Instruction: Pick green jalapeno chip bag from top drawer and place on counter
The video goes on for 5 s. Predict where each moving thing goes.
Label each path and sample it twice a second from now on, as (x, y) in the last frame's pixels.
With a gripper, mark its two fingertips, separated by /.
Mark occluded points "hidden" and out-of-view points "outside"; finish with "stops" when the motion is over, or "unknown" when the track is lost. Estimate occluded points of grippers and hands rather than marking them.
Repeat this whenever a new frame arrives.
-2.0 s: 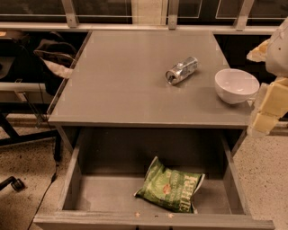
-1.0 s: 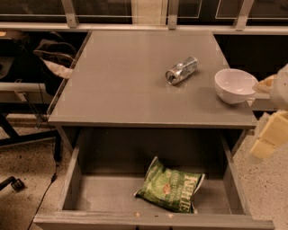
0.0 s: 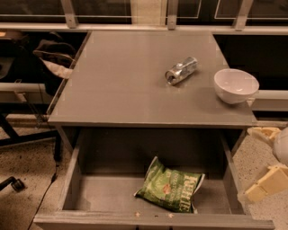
robot gripper: (240, 199)/(248, 131) (233, 201)/(252, 136) (226, 204)/(256, 141) (215, 204)/(247, 151) (208, 205)/(238, 158) (193, 204)/(217, 159) (181, 204)/(202, 159) (181, 200)/(197, 164) (182, 187)/(189, 172) (185, 183)/(189, 176) (185, 182)/(189, 176)

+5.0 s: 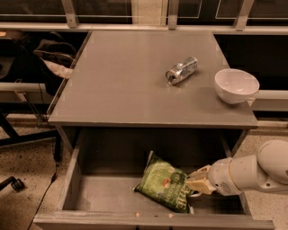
green jalapeno chip bag: (166, 183) (170, 174) (174, 168) (179, 165) (182, 167) (166, 148) (150, 134) (139, 120) (138, 106) (137, 92) (131, 85)
robot gripper: (185, 182)/(189, 176) (185, 173)/(188, 167) (189, 165)/(192, 159) (192, 159)/(196, 153) (193, 155)/(198, 148) (182, 142)/(186, 134) (166, 131)/(171, 123) (154, 116)/(159, 109) (153, 102)/(157, 95) (151, 87)/(156, 80) (144, 80)/(148, 73)

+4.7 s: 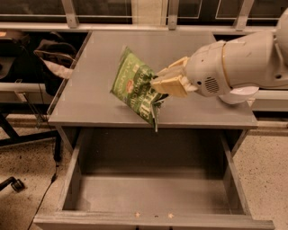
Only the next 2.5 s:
green jalapeno chip bag: (137, 87) (128, 83) (120, 80) (115, 74) (117, 75) (122, 79)
robot gripper: (151, 83)/(156, 75) (140, 78)/(145, 71) (130, 73)/(134, 67) (123, 68)/(128, 61) (120, 74)/(131, 53) (117, 87)/(139, 42)

